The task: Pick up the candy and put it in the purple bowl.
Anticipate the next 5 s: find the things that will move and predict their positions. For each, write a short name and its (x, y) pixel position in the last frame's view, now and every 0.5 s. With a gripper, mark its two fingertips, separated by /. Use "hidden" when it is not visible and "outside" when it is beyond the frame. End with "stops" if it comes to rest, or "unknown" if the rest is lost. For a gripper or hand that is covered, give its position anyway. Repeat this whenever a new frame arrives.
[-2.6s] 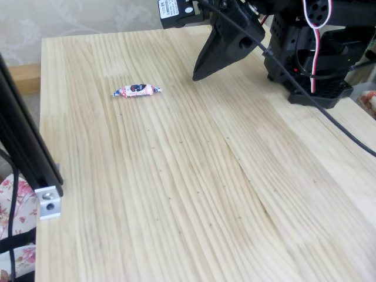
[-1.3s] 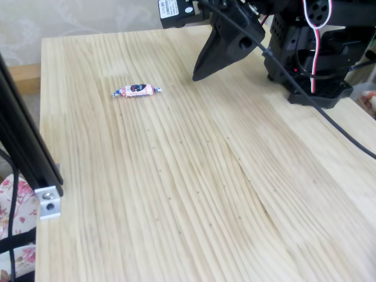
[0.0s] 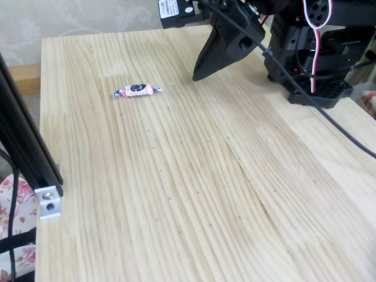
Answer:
black robot gripper: (194, 80)/(194, 77) (195, 81)/(194, 78) (196, 82)/(195, 79) (196, 83)/(196, 79) (183, 81)/(182, 77) (170, 80)/(169, 75) (156, 79)/(155, 73) (149, 86)/(148, 75) (143, 93)/(142, 76) (136, 100)/(135, 78) (141, 98)/(140, 84)

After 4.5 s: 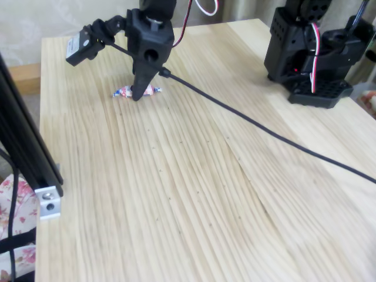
pink and blue wrapped candy: (137, 90) (137, 90) (137, 90) (137, 75) (150, 48) (173, 22) hidden hidden hidden hidden hidden
black robot gripper: (136, 100)/(135, 78) (141, 98)/(140, 84) (143, 98)/(142, 88) (144, 84)/(143, 75) (157, 59)/(156, 49) (183, 36)/(181, 26) outside outside outside outside outside

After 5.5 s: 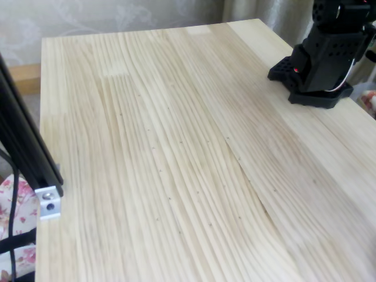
black robot gripper: outside outside outside (375, 184)/(372, 179) (299, 136)/(297, 132) (224, 87)/(222, 84) (182, 63)/(181, 60) (193, 75)/(192, 72) (202, 84)/(201, 81) stops

